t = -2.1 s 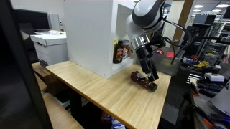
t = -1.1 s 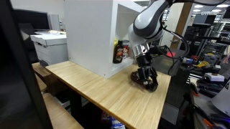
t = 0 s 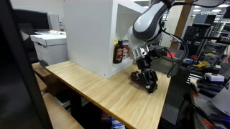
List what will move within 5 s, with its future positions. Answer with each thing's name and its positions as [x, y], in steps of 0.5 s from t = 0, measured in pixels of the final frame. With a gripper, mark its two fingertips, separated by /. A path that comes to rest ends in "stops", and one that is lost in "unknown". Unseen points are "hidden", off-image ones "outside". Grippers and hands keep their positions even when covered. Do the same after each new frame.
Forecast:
brown bear-shaped honey bottle: [143, 81] [143, 81] [146, 79] [147, 78] [149, 77] [151, 76] [149, 75] [148, 75] stops
gripper: [156, 90]/[151, 93] [156, 91]/[153, 93] [161, 86]/[158, 88] [167, 75]/[164, 76] [168, 73]/[165, 73] [164, 70]/[160, 70] [159, 68]/[154, 68] [158, 66]/[148, 67] [154, 69]/[144, 71] [155, 68]/[145, 70] [155, 61]/[145, 61]

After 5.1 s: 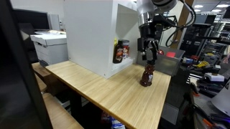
gripper: [155, 60]/[145, 61] [153, 63]/[145, 65] [153, 63]/[145, 66] [157, 65]/[150, 68] [158, 65]/[151, 69] [157, 65]/[150, 70] [158, 67]/[152, 72] [158, 67]/[151, 71] [156, 64]/[149, 69] [153, 66]/[149, 69] [152, 65]/[148, 68]

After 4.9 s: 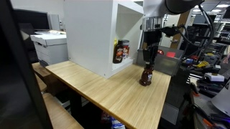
brown bear-shaped honey bottle: [147, 74] [145, 71] [141, 67] [135, 64] [129, 61] [123, 59] [119, 58] [118, 57] stops
gripper: [152, 65]/[149, 68] [151, 63]/[147, 66] [146, 58]/[142, 61] [141, 53]/[137, 55] [134, 53]/[130, 55] [129, 51]/[125, 54] [125, 50]/[120, 53] [122, 50]/[118, 52] stops

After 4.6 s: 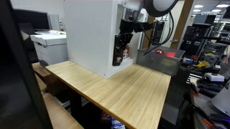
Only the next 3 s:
gripper: [123, 50]/[118, 52] [123, 50]/[118, 51] [127, 49]/[117, 52] [127, 50]/[117, 52] [127, 50]/[118, 53] [137, 55]/[128, 60] [148, 56]/[140, 61]

